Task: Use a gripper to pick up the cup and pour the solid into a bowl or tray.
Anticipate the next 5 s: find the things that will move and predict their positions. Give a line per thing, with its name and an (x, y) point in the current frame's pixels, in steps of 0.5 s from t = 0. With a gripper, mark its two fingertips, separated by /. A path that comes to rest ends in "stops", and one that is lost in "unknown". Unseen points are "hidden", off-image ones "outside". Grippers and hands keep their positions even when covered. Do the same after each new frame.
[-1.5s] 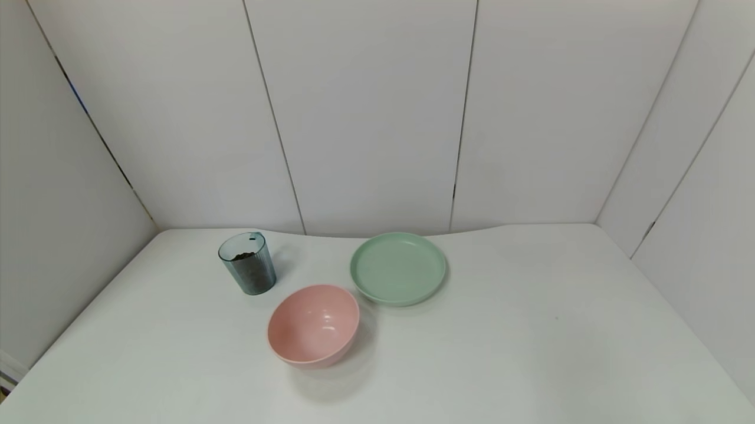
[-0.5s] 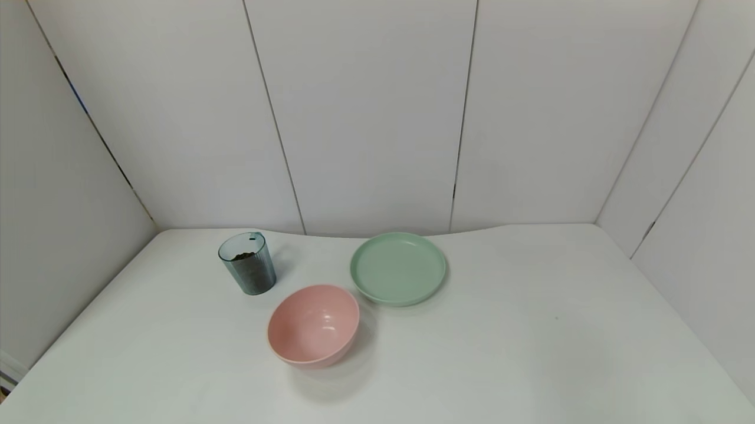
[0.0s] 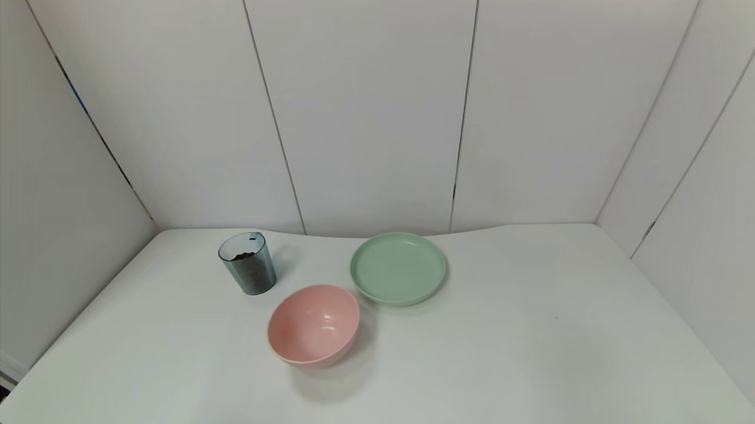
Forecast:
robot's left gripper: outside outside/(84, 304) (96, 292)/(170, 292) (150, 301)/(210, 305) (189, 309)/(241, 315) (198, 312)/(248, 315) (197, 303)/(248, 306) (203, 296)/(251, 298) (210, 283)/(257, 286) (222, 274)/(267, 277) (229, 268)/(273, 271)

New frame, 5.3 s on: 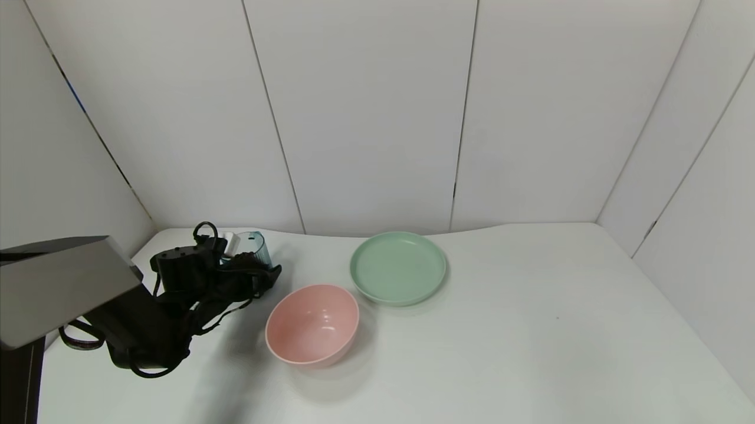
translucent blue cup: (248, 263) (249, 260) (251, 259) (251, 258) (249, 258) (242, 252) (231, 248) (232, 244) (236, 239) (240, 238) (246, 247)
dark brown beans: (251, 272) (253, 270) (254, 268) (254, 267) (253, 267) (245, 264) (234, 259) (232, 254) (233, 249) (235, 249) (239, 256)
robot's left gripper: (233, 264)/(276, 268) (235, 261)/(277, 263) (237, 259)/(279, 261) (242, 259)/(274, 261) (242, 260)/(274, 261) (231, 254)/(266, 257) (216, 249)/(253, 260) (207, 231)/(246, 248) (207, 225)/(245, 245) (215, 232)/(248, 257) (215, 228)/(244, 259)

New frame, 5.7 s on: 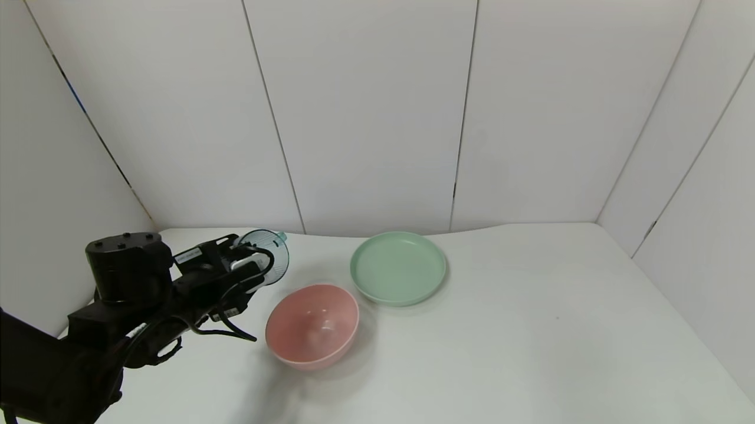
translucent blue cup: (255, 259) (258, 265) (261, 270) (264, 275) (267, 278) stops
dark brown beans: (244, 267) (249, 274) (253, 281) (261, 289) (279, 302) (297, 314) (307, 325) (316, 335) stops
robot's left gripper: (233, 240)/(254, 277) (247, 241)/(261, 280) (249, 240)/(256, 280) (253, 241)/(255, 281) (256, 248)/(255, 287) stops

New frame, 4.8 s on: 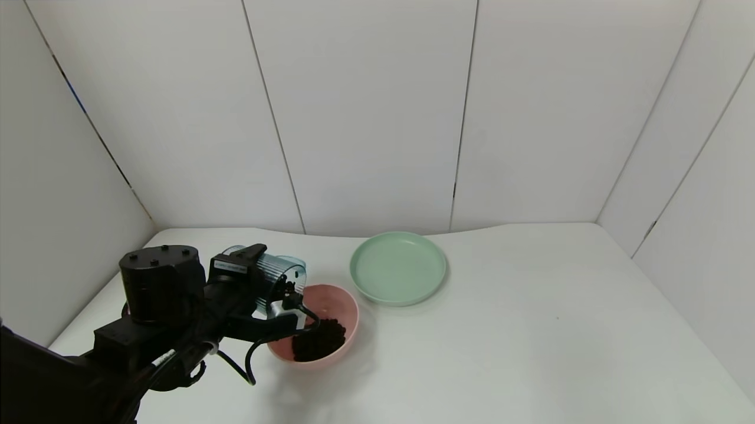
translucent blue cup: (265, 281) (261, 283) (260, 285) (254, 261) (229, 255) (204, 250) (182, 247) (167, 248) (160, 244) (167, 248) (173, 259)
robot's left gripper: (257, 249)/(251, 289) (251, 251)/(250, 292) (245, 259)/(252, 300) (227, 236)/(250, 273) (196, 232)/(232, 262) (168, 237)/(214, 256) (166, 255)/(215, 263) (152, 256)/(202, 255) (142, 252)/(191, 247) (150, 254)/(194, 246) (158, 266)/(199, 257)

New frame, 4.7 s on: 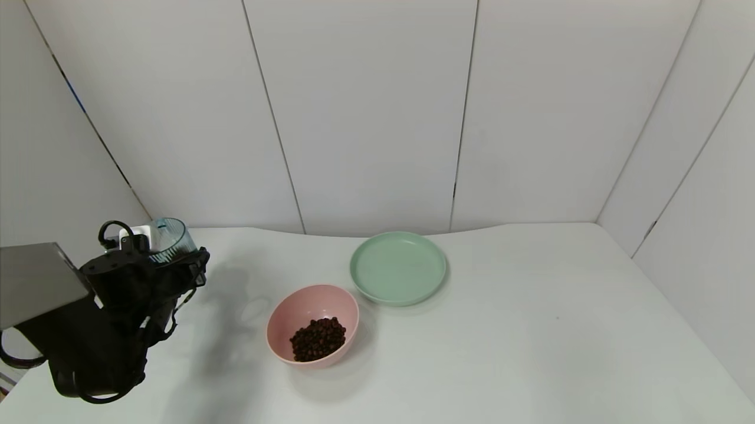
translucent blue cup: (171, 252) (176, 265) (179, 274) stops
robot's left gripper: (156, 260)/(198, 251) (160, 271)/(200, 262) (161, 280)/(202, 270) (157, 280)/(206, 269) (154, 289)/(206, 278) (132, 298)/(192, 287) (88, 296)/(164, 283) (61, 306)/(150, 300) (32, 342)/(127, 345) outside/(83, 402) outside

